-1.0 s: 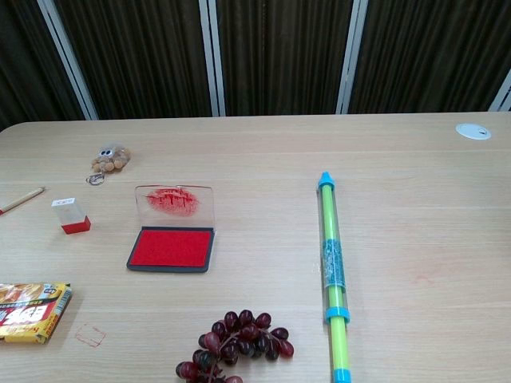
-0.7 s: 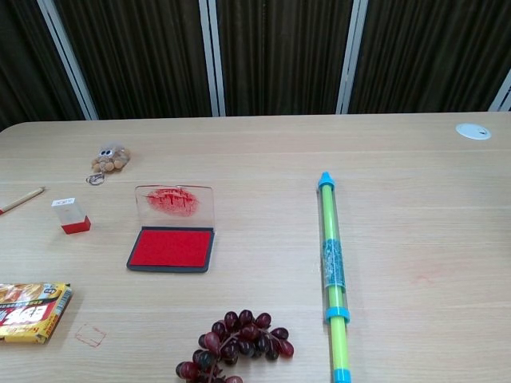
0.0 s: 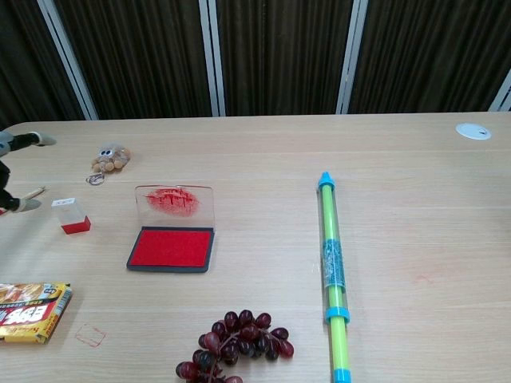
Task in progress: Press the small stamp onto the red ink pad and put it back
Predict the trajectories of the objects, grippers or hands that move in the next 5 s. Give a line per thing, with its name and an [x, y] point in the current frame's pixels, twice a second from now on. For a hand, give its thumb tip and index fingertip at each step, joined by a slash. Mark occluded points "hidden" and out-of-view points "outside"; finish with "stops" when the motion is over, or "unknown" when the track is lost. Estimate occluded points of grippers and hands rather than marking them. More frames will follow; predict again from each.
small clear stamp with red base: [71, 216] [71, 216] [70, 217] [69, 222] [89, 203] [134, 223] [149, 235] [156, 235] [162, 241] [154, 229] [111, 191]
silver and black robot hand: [39, 203]/[55, 142] [67, 205]/[76, 184] [71, 213]/[77, 195] [73, 215]/[72, 205] [91, 194]/[90, 185] [137, 215]/[144, 205] [152, 231]/[160, 219] [159, 229]/[165, 219] [166, 238]/[172, 227] [159, 226]/[165, 214] [114, 185]/[118, 175]

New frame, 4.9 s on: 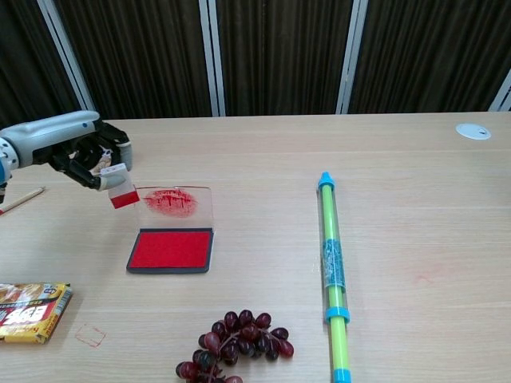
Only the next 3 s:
small clear stamp with red base: [120, 186] [76, 214] [93, 223] stops
silver and black robot hand: [123, 180]/[127, 169] [79, 206]/[81, 197] [90, 215]/[94, 207] [93, 221]/[105, 202] [50, 172]/[68, 136] outside outside

